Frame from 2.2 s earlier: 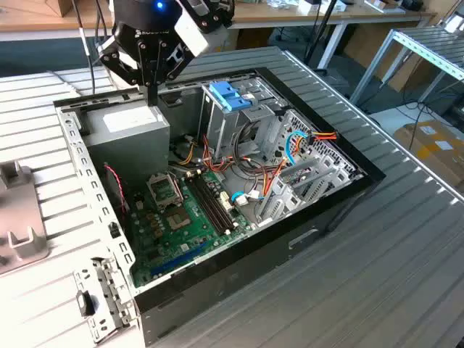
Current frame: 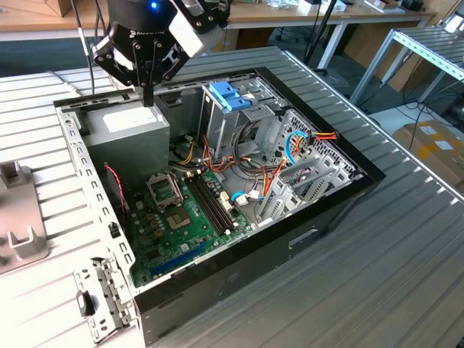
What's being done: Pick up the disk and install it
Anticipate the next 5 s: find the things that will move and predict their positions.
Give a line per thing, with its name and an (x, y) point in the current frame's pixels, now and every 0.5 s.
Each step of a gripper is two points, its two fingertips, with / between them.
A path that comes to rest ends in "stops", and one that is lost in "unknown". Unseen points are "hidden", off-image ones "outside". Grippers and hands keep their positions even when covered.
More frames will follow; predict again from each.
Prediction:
gripper: (150, 105)/(150, 105) (149, 106)/(149, 106) (148, 106)/(148, 106) (147, 106)/(147, 106) (146, 106)/(145, 106) (144, 107)/(144, 107) (143, 107)/(143, 107) (142, 107)/(142, 107) (141, 108)/(140, 108) stops

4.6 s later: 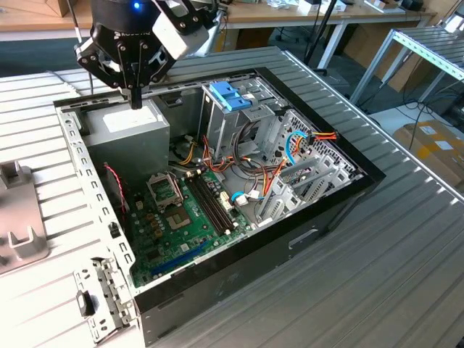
gripper: (139, 108)/(139, 108) (138, 108)/(138, 108) (137, 108)/(136, 108) (136, 109)/(135, 109) (134, 109)/(134, 109) (133, 109)/(132, 109) (131, 110)/(130, 110) (129, 110)/(129, 110) (128, 110)/(127, 110) stops

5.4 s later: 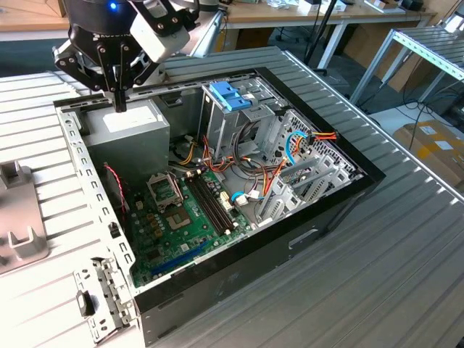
gripper: (124, 111)/(123, 111) (122, 112)/(121, 112) (119, 112)/(119, 112) (117, 113)/(117, 113) (116, 113)/(115, 113) (114, 113)/(113, 113) (112, 114)/(111, 114) (110, 114)/(109, 114) (108, 115)/(107, 115) (106, 115)/(105, 115) (103, 116)/(103, 116)

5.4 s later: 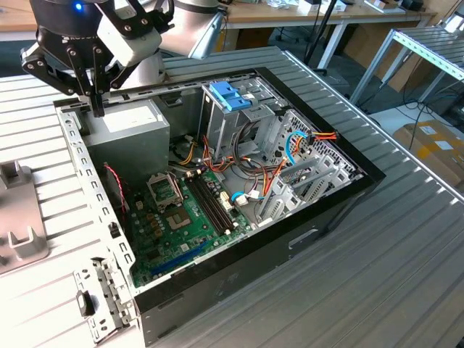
gripper: (102, 116)/(101, 116) (100, 116)/(100, 116) (98, 117)/(98, 117) (96, 117)/(96, 117) (94, 117)/(94, 118) (92, 118)/(92, 118) (90, 118)/(90, 118) (88, 119)/(88, 119) (85, 120)/(84, 120) (80, 121)/(79, 121) (77, 121)/(76, 121)

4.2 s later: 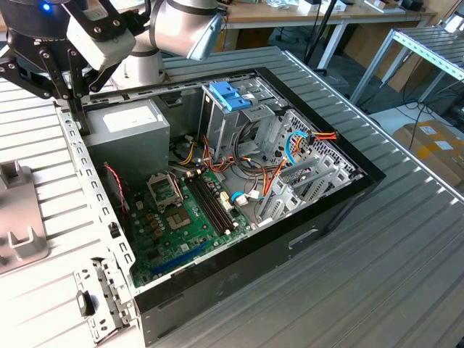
gripper: (82, 120)/(82, 120) (78, 121)/(78, 121) (75, 122)/(75, 122) (69, 123)/(69, 123) (64, 124)/(63, 124) (59, 125)/(59, 125) (55, 126)/(55, 126) (51, 127)/(50, 127) (48, 128)/(48, 128) (45, 128)/(45, 128) (42, 129)/(41, 129)

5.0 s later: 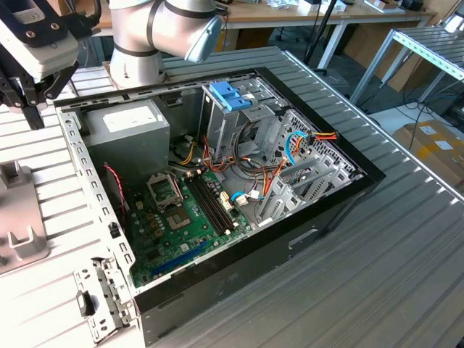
gripper: (42, 129)/(41, 129) (38, 130)/(37, 130) (33, 131)/(33, 131) (26, 133)/(25, 133) (20, 134)/(20, 134) (16, 135)/(15, 135) (11, 136)/(10, 136) (6, 137)/(5, 137) outside outside outside

